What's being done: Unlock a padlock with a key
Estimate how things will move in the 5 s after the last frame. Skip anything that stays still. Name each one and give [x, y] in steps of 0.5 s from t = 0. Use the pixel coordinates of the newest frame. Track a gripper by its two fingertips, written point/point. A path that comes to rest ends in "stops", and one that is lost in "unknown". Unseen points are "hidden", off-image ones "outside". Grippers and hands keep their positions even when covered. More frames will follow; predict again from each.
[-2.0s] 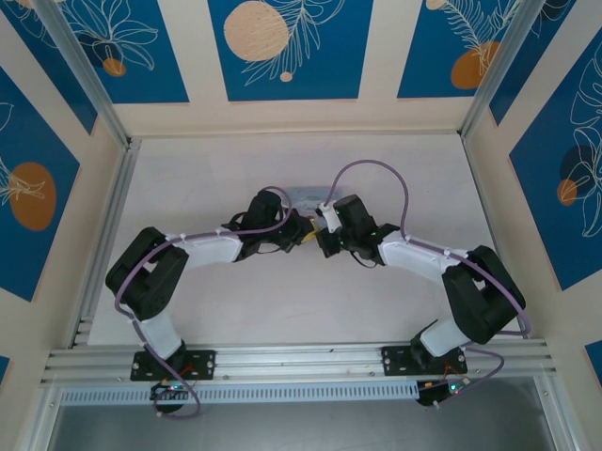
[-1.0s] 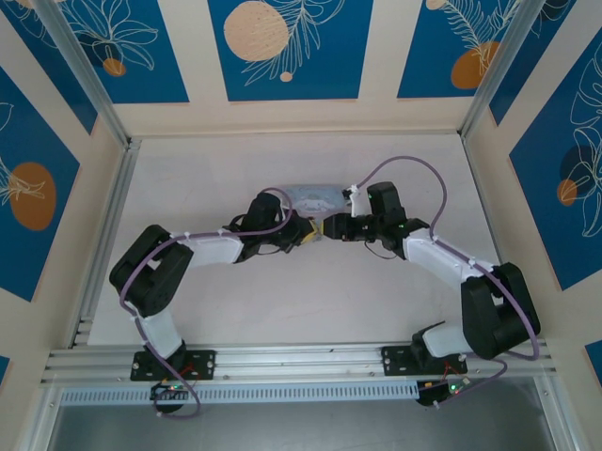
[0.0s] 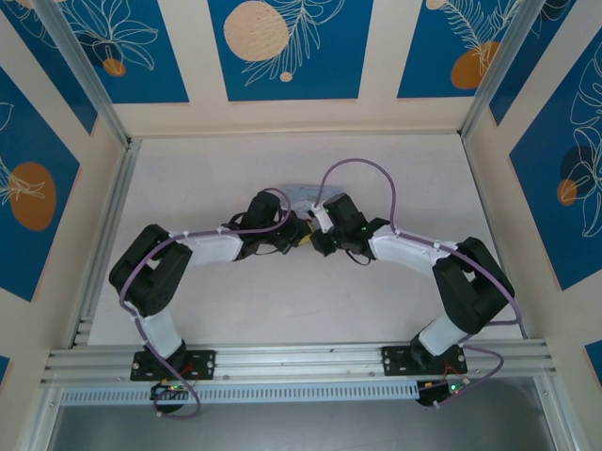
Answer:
light blue tin box: [312, 210] [312, 210] [312, 214] [308, 206] [307, 204] [306, 204] [305, 204] [307, 203] [310, 199] stops
small blue padlock: [310, 231] [311, 233] [310, 237] [311, 235] [311, 234] [311, 234] [312, 234] [312, 231] [309, 226] [308, 217] [308, 223]
small silver key: hidden hidden [320, 249] [318, 247] [317, 247] [317, 247] [316, 247] [312, 244] [305, 239] hidden [305, 233]
robot's left gripper: [313, 230]/[313, 230] [312, 230]/[313, 230] [299, 242]/[313, 228] [283, 235]/[304, 219] [271, 215]/[293, 199] [266, 213]/[289, 196] [259, 200]/[286, 189] [257, 209]/[287, 204] [263, 209]/[289, 202] [269, 208]/[293, 200] [267, 215]/[295, 206]
robot's right gripper: [321, 236]/[326, 233] [317, 236]/[326, 237] [317, 238]/[328, 242] [322, 217]/[333, 222] [313, 233]/[325, 235] [312, 236]/[321, 236] [315, 236]/[317, 236] [316, 234]/[318, 235] [310, 224]/[311, 225] [306, 209]/[306, 210] [340, 231]/[340, 232]

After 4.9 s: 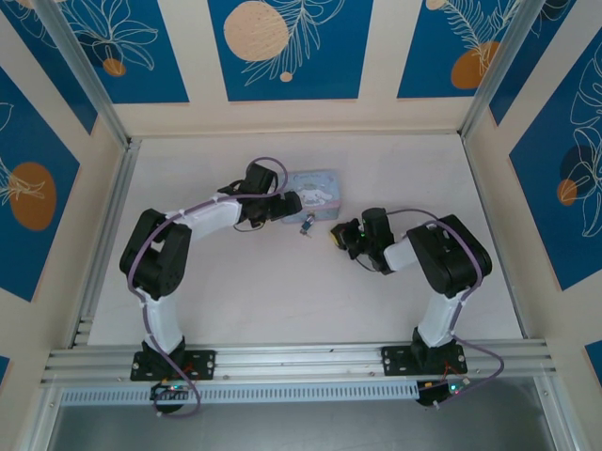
small blue padlock: [308, 223] [308, 223] [308, 221] [308, 221] [308, 219] [308, 219] [308, 219] [308, 219] [310, 219] [319, 217] [337, 210]
small silver key: [305, 233] [305, 233] [303, 231] [303, 230] [304, 229] [304, 229] [304, 229] hidden hidden [312, 228] [330, 218]
robot's left gripper: [268, 215]/[295, 206] [263, 201]/[293, 195] [258, 189]/[288, 185] [255, 195]/[285, 191] [259, 195]/[286, 190] [263, 198]/[287, 191] [264, 198]/[288, 191] [264, 198]/[288, 191] [264, 198]/[288, 191] [269, 201]/[292, 194] [272, 202]/[294, 195]
robot's right gripper: [337, 230]/[337, 230] [323, 228]/[327, 233] [310, 223]/[313, 228] [309, 221]/[313, 224] [315, 222]/[315, 222] [327, 218]/[328, 220] [314, 219]/[321, 227] [306, 217]/[314, 223] [311, 218]/[312, 219] [327, 219]/[327, 219] [342, 211]/[342, 211]

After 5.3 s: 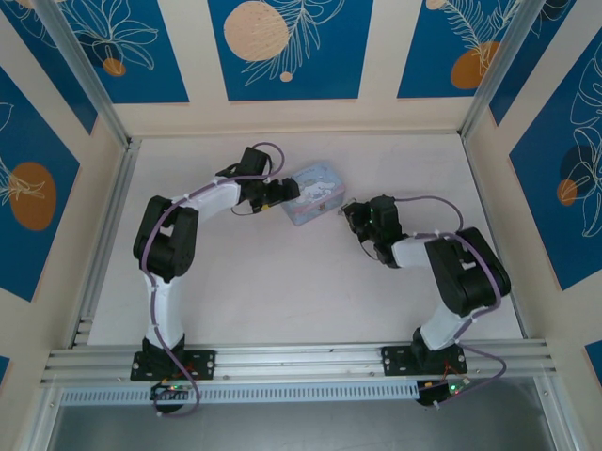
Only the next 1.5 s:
small blue padlock: [348, 207] [350, 235] stops
small silver key: [340, 212] [345, 244] stops
robot's left gripper: [271, 203]/[295, 195] [254, 202]/[283, 195] [191, 204]/[226, 200] [161, 220]/[195, 216]
robot's right gripper: [353, 207]/[354, 210] [376, 206]/[390, 231] [403, 192]/[433, 208] [403, 215]/[434, 224]

